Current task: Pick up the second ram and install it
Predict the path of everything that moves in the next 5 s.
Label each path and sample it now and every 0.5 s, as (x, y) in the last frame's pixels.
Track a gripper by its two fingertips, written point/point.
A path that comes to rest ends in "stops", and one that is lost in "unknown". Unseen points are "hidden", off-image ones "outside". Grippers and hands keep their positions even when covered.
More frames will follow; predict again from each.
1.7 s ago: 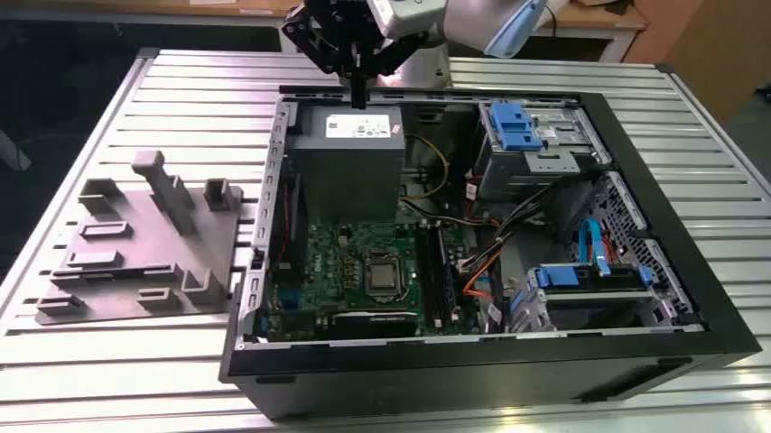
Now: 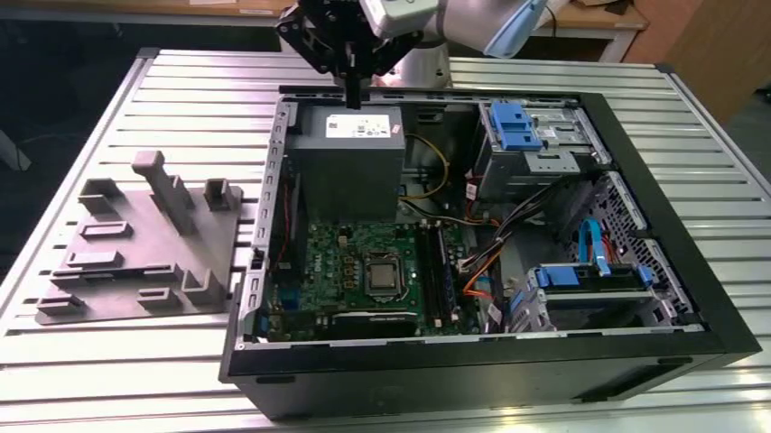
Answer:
gripper: (355, 103)/(354, 103) (340, 103)/(340, 103) (325, 104)/(324, 104) (308, 104)/(308, 104) (291, 105)/(291, 105) (272, 106)/(272, 106) (252, 106)/(252, 106) (234, 108)/(234, 108) (215, 111)/(215, 110) (198, 114)/(198, 114) (184, 117)/(184, 117)

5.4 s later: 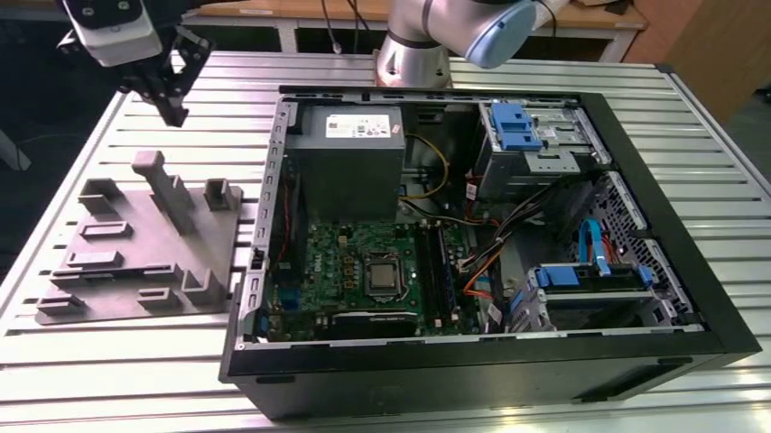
gripper: (177, 121)/(177, 121) (169, 126)/(169, 126) (161, 132)/(161, 132) (152, 138)/(152, 138) (141, 144)/(141, 144) (131, 151)/(131, 151) (122, 159)/(121, 159) (113, 167)/(113, 167) (106, 176)/(106, 176) (98, 184)/(98, 184) (92, 192)/(91, 192)

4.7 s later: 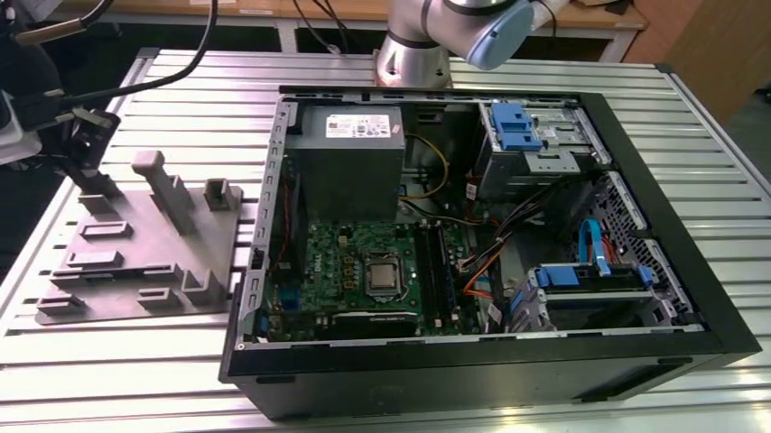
gripper: (96, 188)/(95, 188) (89, 196)/(89, 196) (84, 204)/(83, 204) (79, 214)/(79, 214) (77, 219)/(77, 219) stops

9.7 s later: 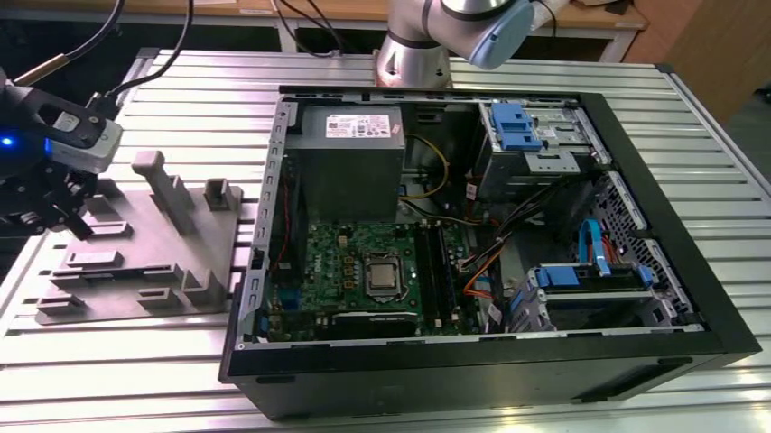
gripper: (80, 234)/(80, 234) (81, 235)/(81, 235) (82, 237)/(81, 237) (82, 239)/(82, 239) (84, 241)/(83, 241) (85, 243)/(85, 243) (86, 245)/(86, 245) (86, 245)/(86, 246) (89, 248)/(89, 248) (93, 253)/(93, 253) (97, 257)/(97, 257)

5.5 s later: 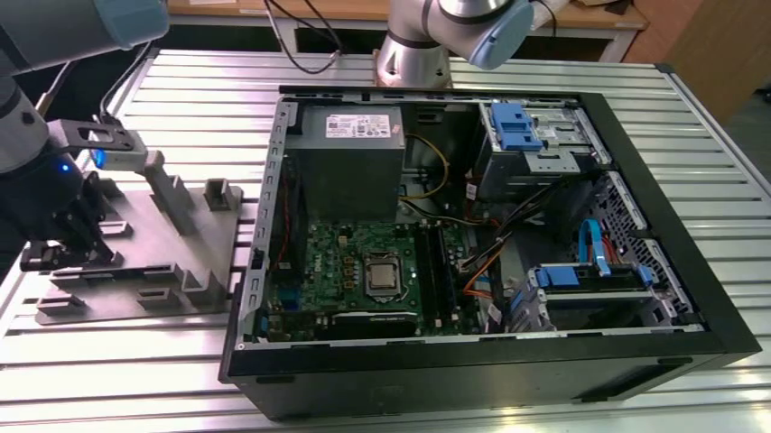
gripper: (101, 261)/(101, 261) (105, 264)/(105, 265) (104, 266)/(104, 266) (104, 266)/(104, 267) (106, 262)/(102, 271) stops

